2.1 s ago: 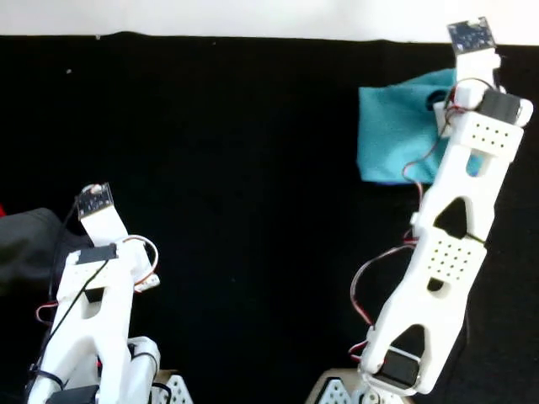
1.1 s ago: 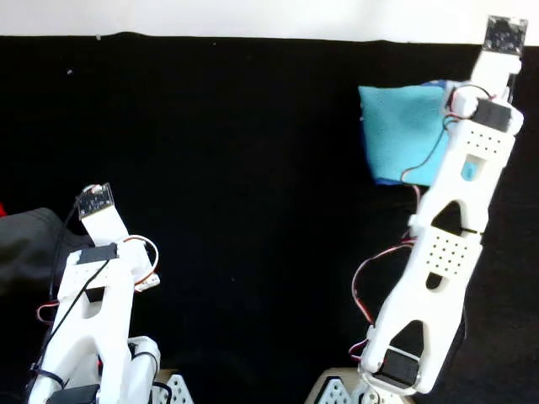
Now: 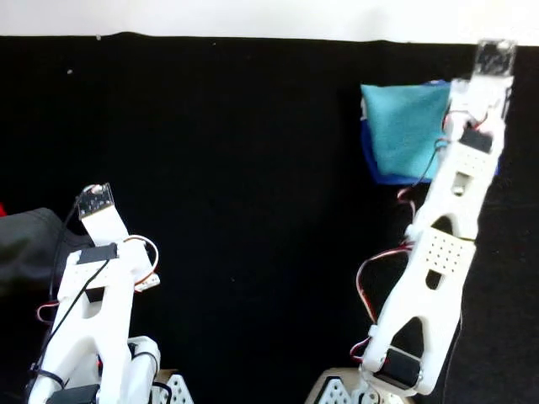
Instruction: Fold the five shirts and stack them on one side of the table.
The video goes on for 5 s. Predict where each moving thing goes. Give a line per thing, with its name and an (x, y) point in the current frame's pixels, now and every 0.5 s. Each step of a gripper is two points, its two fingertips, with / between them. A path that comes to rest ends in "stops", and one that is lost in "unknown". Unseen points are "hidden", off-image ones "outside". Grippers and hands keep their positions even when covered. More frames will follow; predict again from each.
dark gray printed shirt: (35, 252) (35, 252) (35, 252) (35, 252) (35, 252) (35, 252) (35, 252) (35, 252) (35, 252) (35, 238) (91, 178)
left gripper: (120, 271)/(127, 268) (120, 271)/(127, 268) (120, 271)/(127, 268) (120, 271)/(127, 268) (117, 271)/(124, 269) (103, 274)/(111, 270) (88, 276)/(98, 271) (49, 261)/(88, 247) (56, 256)/(67, 252) (64, 196)/(73, 192) (85, 91)/(94, 89)
right gripper: (461, 108)/(476, 110) (473, 76)/(487, 78) (415, 87)/(428, 85) (383, 153)/(395, 151) (351, 230)/(362, 227) (354, 253)/(364, 250) (356, 276)/(365, 274) stops

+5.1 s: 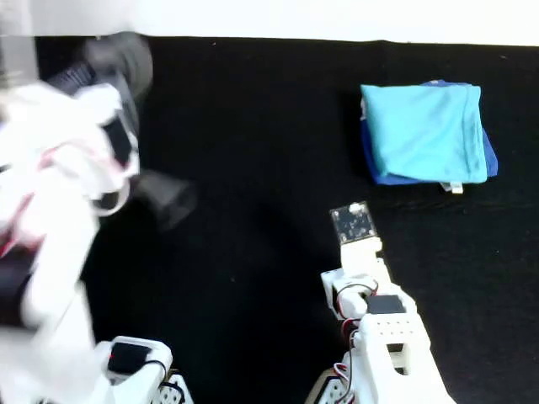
dark gray printed shirt: (105, 164) (181, 210) (175, 244) (179, 254) (179, 254) (179, 254) (197, 226) (259, 164) (265, 177) (254, 212) (245, 238)
left gripper: (89, 67)/(99, 66) (84, 64)/(101, 66) (76, 188)/(106, 176) (73, 237)/(85, 232) (74, 237)/(83, 233) (74, 237)/(83, 233) (81, 202)/(90, 199) (85, 129)/(94, 127) (102, 160)/(116, 159) (121, 219)/(142, 221) (134, 258)/(161, 262)
right gripper: (356, 276)/(365, 274) (356, 276)/(365, 274) (346, 254)/(359, 250) (315, 225)/(334, 218) (281, 231)/(300, 222) (275, 227)/(283, 223) (339, 152)/(349, 149) (402, 44)/(413, 42) (400, 79)/(410, 77) (381, 153)/(391, 150) (364, 212)/(377, 207)

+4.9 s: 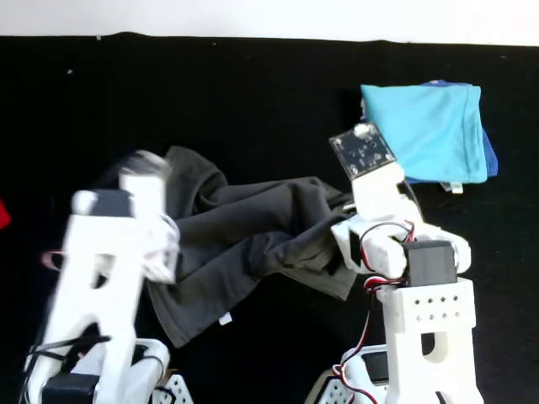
dark gray printed shirt: (246, 239) (240, 234) (236, 231) (236, 231) (236, 231) (246, 228) (257, 219) (274, 173) (278, 168) (281, 187) (265, 198)
left gripper: (137, 266)/(163, 270) (120, 228)/(149, 229) (104, 198)/(138, 195) (99, 241)/(139, 237) (123, 273)/(154, 271) (133, 274)/(143, 273) (103, 231)/(111, 228) (56, 130)/(67, 127) (34, 131)/(45, 128) (13, 146)/(17, 143) (8, 141)/(15, 138)
right gripper: (366, 212)/(376, 208) (356, 210)/(378, 201) (348, 207)/(380, 196) (347, 205)/(381, 195) (359, 202)/(379, 196) (369, 199)/(379, 196) (389, 177)/(399, 175) (419, 82)/(435, 81) (472, 35)/(490, 34) (500, 71)/(519, 68) (464, 48)/(482, 45)

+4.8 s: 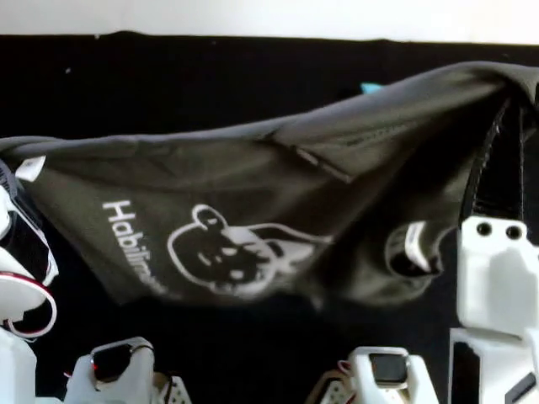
dark gray printed shirt: (282, 198) (243, 188) (227, 181) (233, 193) (235, 193) (237, 192) (239, 196) (241, 208) (243, 219) (242, 225) (238, 227)
left gripper: (0, 155)/(0, 151) (25, 121)/(35, 117) (55, 114)/(64, 110) (76, 141)/(84, 138) (83, 153)/(92, 150) (91, 165)/(100, 162) (97, 186)/(105, 184) (99, 222)/(107, 220) (100, 258)/(109, 256) (96, 266)/(112, 263) (89, 257)/(115, 252)
right gripper: (517, 93)/(536, 89) (399, 20)/(413, 18) (336, 37)/(346, 34) (327, 72)/(336, 69) (322, 72)/(332, 69) (318, 72)/(328, 68) (322, 92)/(332, 89) (338, 144)/(348, 140) (355, 196)/(364, 192) (358, 220)/(370, 214) (351, 226)/(369, 218)

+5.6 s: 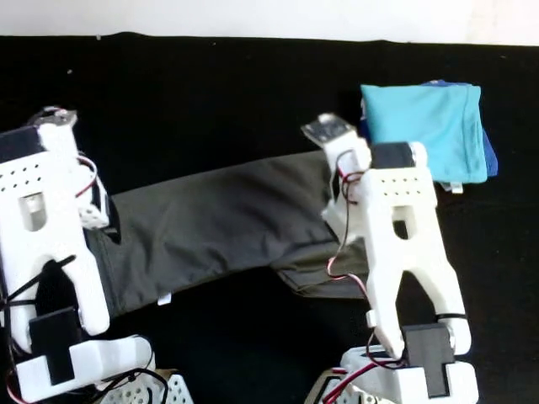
dark gray printed shirt: (234, 230) (234, 230) (236, 212) (233, 203) stops
left gripper: (79, 246)/(118, 239) (93, 236)/(120, 235) (103, 206)/(113, 205) (85, 191)/(106, 189) (84, 207)/(104, 204) (93, 244)/(104, 240) (95, 251)/(104, 247) stops
right gripper: (344, 234)/(368, 222) (323, 191)/(338, 183) (313, 160)/(323, 156) (315, 141)/(333, 134) (306, 173)/(327, 164) (290, 241)/(311, 229) (288, 267)/(300, 260) (315, 261)/(326, 254) (334, 258)/(347, 248) (344, 252)/(361, 241) (345, 255)/(360, 245)

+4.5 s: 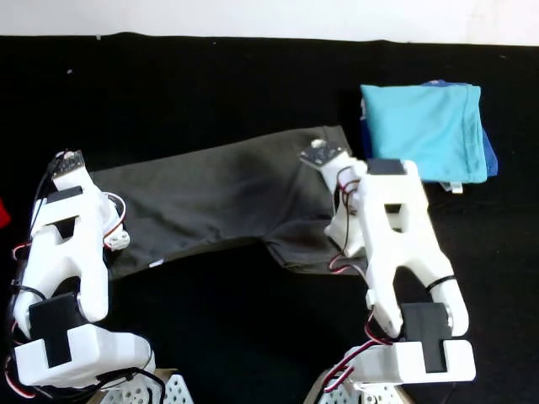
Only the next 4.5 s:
dark gray printed shirt: (233, 200) (233, 200) (233, 200) (234, 201) (236, 205) (236, 205) (235, 205) (233, 202) (222, 194) (218, 189)
right gripper: (344, 252)/(361, 241) (345, 255)/(360, 245) (347, 256)/(360, 248) (352, 256)/(361, 251) (349, 270)/(359, 262) (328, 273)/(339, 259) (327, 267)/(333, 259) (330, 236)/(336, 230) (324, 183)/(331, 178) (318, 144)/(329, 140)

